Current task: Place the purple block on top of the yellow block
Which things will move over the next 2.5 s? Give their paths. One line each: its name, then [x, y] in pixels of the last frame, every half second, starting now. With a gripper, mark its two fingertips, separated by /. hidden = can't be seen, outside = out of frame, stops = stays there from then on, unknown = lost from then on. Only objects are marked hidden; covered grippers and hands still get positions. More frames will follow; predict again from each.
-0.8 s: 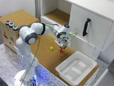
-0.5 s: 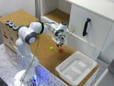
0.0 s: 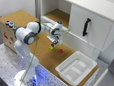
dark purple block: [53, 45] [51, 46] [51, 46] [51, 47] stops
gripper: [56, 44]/[54, 42] [53, 44]/[51, 43] [53, 45]/[51, 43] [54, 45]/[52, 44] [56, 43]/[52, 40] [58, 42]/[53, 39]

